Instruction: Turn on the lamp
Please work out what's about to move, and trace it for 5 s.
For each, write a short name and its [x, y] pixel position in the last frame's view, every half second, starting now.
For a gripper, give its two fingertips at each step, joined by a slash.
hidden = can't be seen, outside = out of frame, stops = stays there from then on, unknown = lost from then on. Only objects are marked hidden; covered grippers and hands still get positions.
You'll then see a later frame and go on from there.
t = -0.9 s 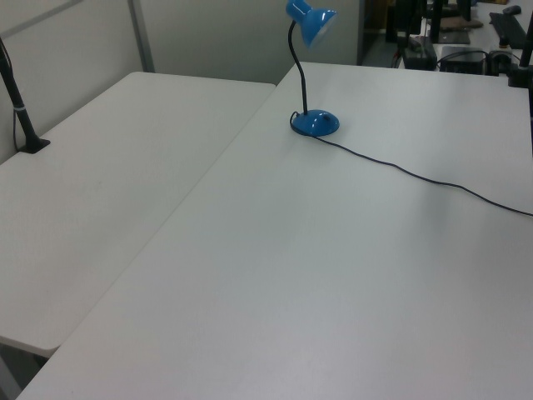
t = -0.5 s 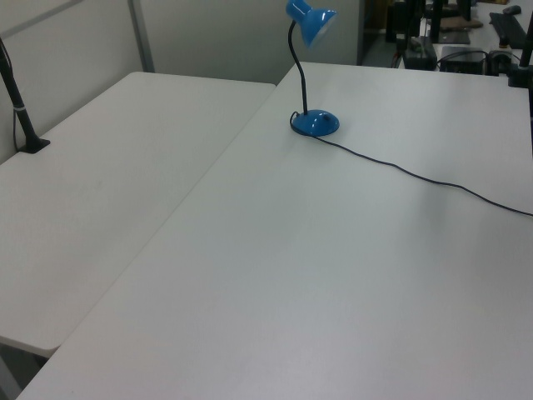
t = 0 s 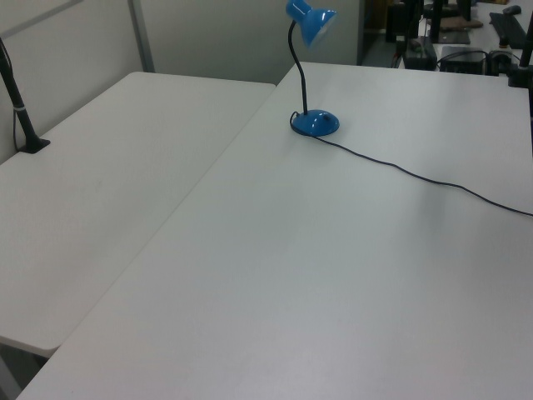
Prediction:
gripper: [413, 38]/[402, 51] [412, 39]/[404, 52] [400, 56]/[400, 56] [365, 70]/[365, 70] [346, 91]/[346, 91] [336, 102]/[336, 102] [327, 109]/[327, 109] [325, 115]/[325, 115] [324, 114]/[324, 115] [323, 115]/[323, 115] [321, 112]/[321, 112]

